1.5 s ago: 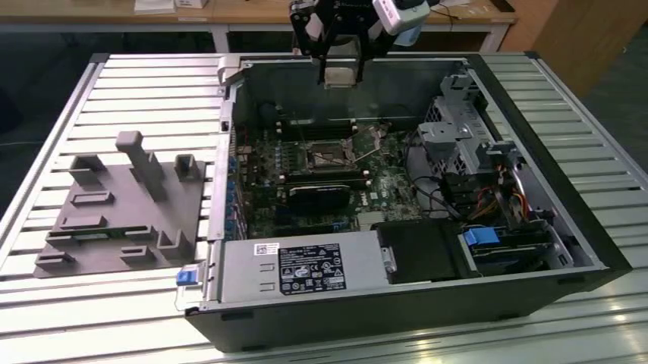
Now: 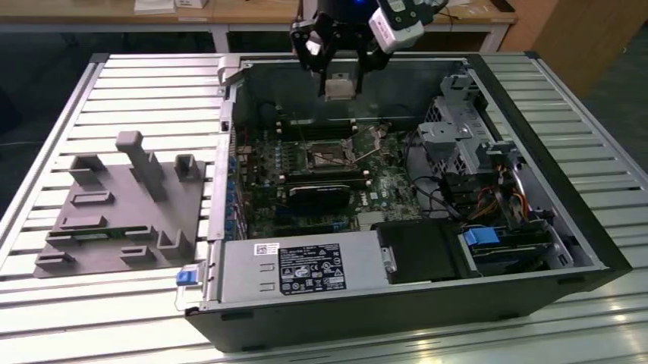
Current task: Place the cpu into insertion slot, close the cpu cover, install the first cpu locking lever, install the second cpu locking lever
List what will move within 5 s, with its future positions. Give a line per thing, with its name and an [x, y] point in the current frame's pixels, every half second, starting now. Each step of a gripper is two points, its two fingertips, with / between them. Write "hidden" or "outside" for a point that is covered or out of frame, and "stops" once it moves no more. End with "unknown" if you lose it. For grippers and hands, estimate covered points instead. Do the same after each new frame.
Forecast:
silver CPU chip: [339, 89] [339, 94] [339, 98] [339, 103] [338, 107] [338, 110] [338, 112] [338, 114] stops
gripper: [355, 90]/[325, 90] [355, 95]/[326, 95] [354, 100]/[325, 100] [354, 104]/[325, 104] [353, 107]/[325, 108] [353, 109]/[325, 109] [354, 112]/[325, 111] [354, 115]/[326, 112] [355, 118]/[327, 114] stops

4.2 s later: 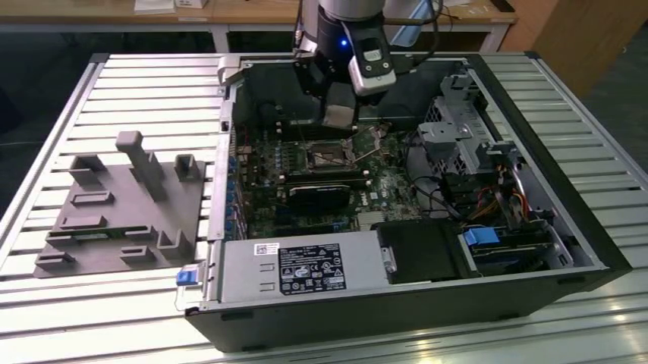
gripper: [355, 119]/[327, 114] [355, 122]/[328, 115] [356, 124]/[330, 116] [356, 125]/[331, 116] [356, 127]/[332, 116] [356, 129]/[333, 117] [356, 131]/[335, 118] [355, 133]/[336, 118] [355, 135]/[338, 119] stops

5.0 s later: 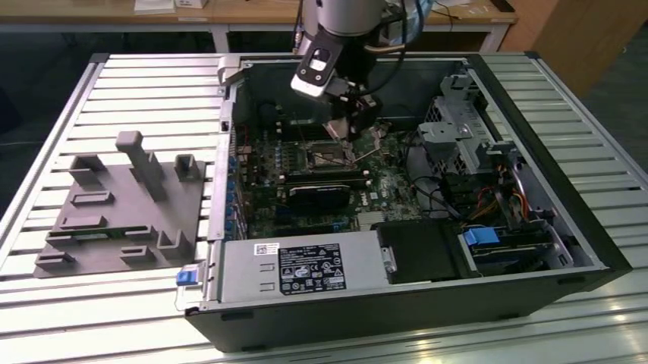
silver CPU chip: [341, 128] [341, 130] [341, 132] [341, 133] [341, 134] [341, 135] [340, 137] [338, 139] [336, 139] stops
gripper: [353, 139]/[340, 121] [353, 141]/[342, 123] [351, 143]/[343, 124] [350, 145]/[344, 125] [349, 147]/[345, 128] [349, 148]/[345, 129] [348, 150]/[344, 131] [346, 152]/[342, 133] [343, 150]/[340, 132] stops

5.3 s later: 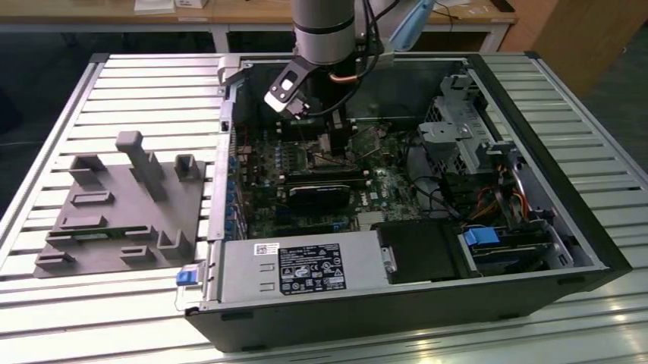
gripper: [339, 153]/[335, 135] [339, 156]/[335, 138] [338, 158]/[335, 140] [338, 160]/[334, 142] [337, 160]/[333, 142] [336, 160]/[333, 143] [336, 160]/[332, 143] [335, 161]/[332, 144] stops

